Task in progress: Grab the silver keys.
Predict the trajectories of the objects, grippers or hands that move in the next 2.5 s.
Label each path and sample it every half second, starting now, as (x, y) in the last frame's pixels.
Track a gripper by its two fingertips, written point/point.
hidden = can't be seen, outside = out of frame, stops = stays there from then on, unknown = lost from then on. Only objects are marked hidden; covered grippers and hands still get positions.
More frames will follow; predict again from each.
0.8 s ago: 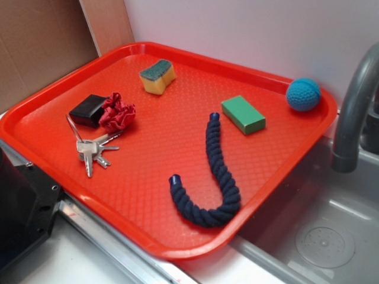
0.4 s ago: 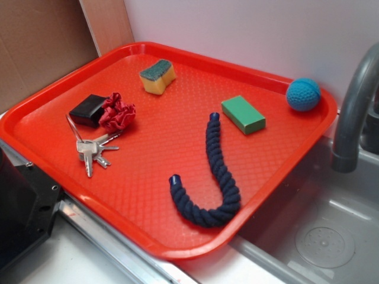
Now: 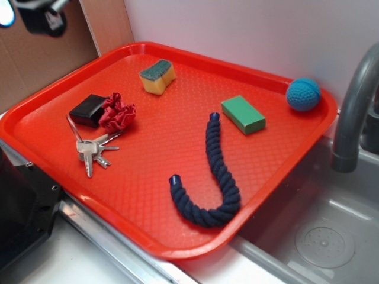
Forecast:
silver keys on a ring: (93, 148) (93, 148) (93, 148) (91, 152) (91, 148) (53, 91)
robot's right gripper: (11, 24)/(53, 30) (18, 71)/(65, 70) (42, 117)/(85, 111) (74, 145)/(108, 140) (85, 141)/(99, 140) (56, 67)/(65, 68)

